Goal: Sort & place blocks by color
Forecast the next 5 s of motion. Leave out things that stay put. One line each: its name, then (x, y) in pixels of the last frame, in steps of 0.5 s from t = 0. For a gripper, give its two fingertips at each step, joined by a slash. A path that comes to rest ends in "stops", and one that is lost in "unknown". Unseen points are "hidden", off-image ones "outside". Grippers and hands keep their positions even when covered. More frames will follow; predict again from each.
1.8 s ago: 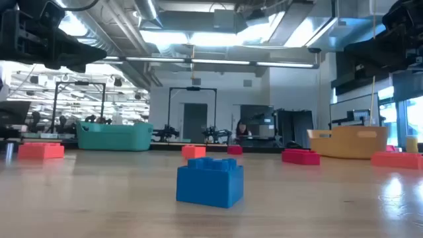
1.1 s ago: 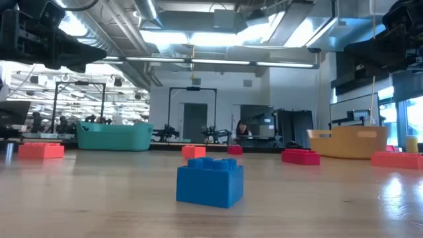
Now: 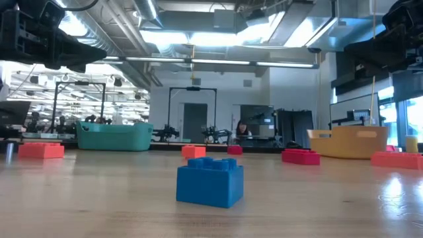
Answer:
robot's left gripper: (104, 54)/(104, 54) (104, 54)/(104, 54) (104, 54)/(104, 54) (104, 54)/(104, 54) (104, 54)/(104, 54) (104, 54)/(104, 54) (104, 54)/(104, 54) (104, 54)/(104, 54) (101, 51)/(101, 51) (99, 31)/(99, 31) (98, 29)/(98, 29)
robot's right gripper: (346, 50)/(344, 51) outside outside outside outside outside (360, 38)/(355, 46) (341, 68)/(343, 79) (361, 100)/(369, 106) (384, 128)/(390, 128) (383, 144)/(389, 144)

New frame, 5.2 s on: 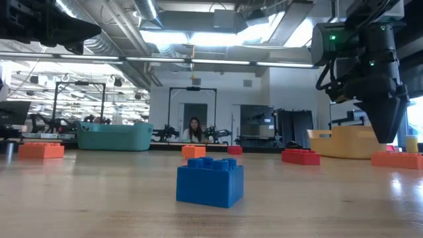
long orange block: (397, 160) (397, 160) (395, 160) (378, 138) (356, 112) (335, 85) (335, 106) (336, 119) hidden hidden hidden
robot's left gripper: (99, 29)/(99, 29) (104, 27)/(104, 27) (113, 9)/(113, 9) (124, 16)/(124, 16) (123, 21)/(123, 21) (125, 22)/(125, 22) (148, 22)/(148, 22) (166, 4)/(166, 4) stops
robot's right gripper: (384, 144)/(390, 143) (383, 144)/(389, 143) (393, 171)/(399, 169) (390, 168)/(394, 166) (361, 130)/(365, 130) (329, 90)/(337, 90) (324, 108)/(333, 108) (333, 134)/(343, 135) (338, 150)/(347, 151) (333, 150)/(347, 151) (319, 127)/(324, 128)

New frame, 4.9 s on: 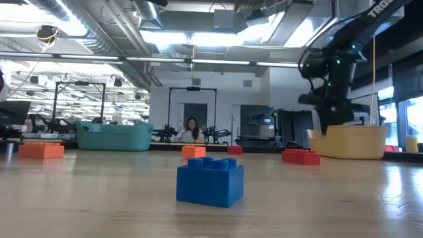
robot's left gripper: (167, 3)/(167, 3) (166, 11)/(167, 9) (144, 38)/(150, 31) (139, 42)/(145, 35) (123, 40)/(125, 30) (120, 38)/(120, 27) (113, 30)/(109, 18) (105, 24)/(100, 10) (98, 34)/(96, 23) (97, 37)/(94, 27) (98, 36)/(93, 27)
robot's right gripper: (323, 134)/(329, 135) (300, 94)/(300, 94) (285, 71)/(285, 71) (281, 66)/(282, 66) (277, 57)/(277, 57) (280, 53)/(279, 53) (263, 36)/(263, 36) (243, 34)/(240, 40) (219, 70)/(219, 76) (194, 100)/(196, 105) (187, 123)/(191, 126)

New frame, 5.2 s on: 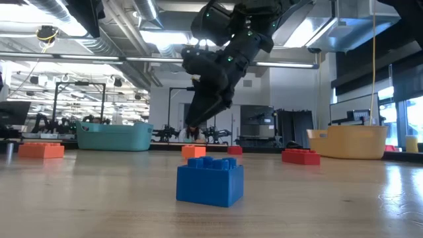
small orange block: (194, 152) (194, 152) (192, 152) (187, 152) stops
robot's right gripper: (187, 123)/(192, 126) (192, 136)/(197, 137) (192, 150)/(198, 150) (190, 155)/(194, 156) (183, 153)/(184, 153) (190, 159)/(190, 159) (194, 158)/(196, 159) (202, 136)/(205, 139) (200, 114)/(204, 118) (200, 115)/(202, 118) (199, 116)/(205, 120)

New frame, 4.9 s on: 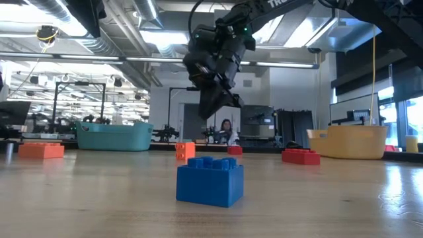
small orange block: (185, 151) (185, 151) (185, 151) (187, 151) (188, 151) (199, 143) (212, 131) (236, 101) (245, 85) (257, 69) (278, 58)
robot's left gripper: (98, 36)/(93, 27) (98, 36)/(93, 27) (98, 36)/(93, 27) (98, 36)/(93, 27) (98, 36)/(93, 27) (96, 38)/(91, 29) (98, 39)/(94, 31) (102, 40)/(99, 33) (112, 43)/(110, 39) (148, 34)/(149, 31) (148, 41)/(150, 38)
robot's right gripper: (200, 116)/(204, 119) (191, 110)/(201, 118) (177, 118)/(186, 124) (179, 129)/(189, 134) (180, 147)/(190, 151) (184, 159)/(190, 161) (209, 135)/(213, 135) (234, 107)/(237, 107) (242, 90)/(245, 90) (254, 74)/(257, 75) (275, 64)/(278, 65)

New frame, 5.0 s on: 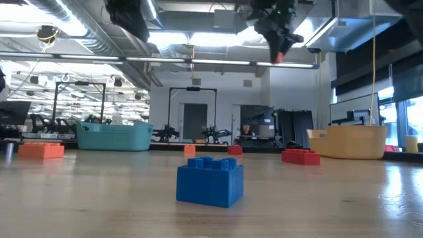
small orange block: (278, 58) (318, 92) hidden hidden hidden hidden hidden hidden hidden hidden hidden
robot's left gripper: (148, 41)/(150, 38) (148, 43)/(150, 41) (148, 43)/(150, 41) (148, 43)/(150, 41) (148, 43)/(150, 41) (148, 43)/(150, 41) (142, 46)/(144, 45) (131, 51)/(131, 47) (77, 53)/(68, 45) (62, 68)/(51, 62) (58, 76)/(46, 70)
robot's right gripper: (275, 64)/(278, 65) (314, 100)/(319, 99) (336, 140)/(341, 139) (335, 144)/(343, 143) (334, 144)/(342, 143) (334, 144)/(342, 143) (330, 137)/(341, 136) (299, 84)/(309, 86) (285, 59)/(292, 62) (272, 30)/(271, 40) (271, 26)/(269, 36)

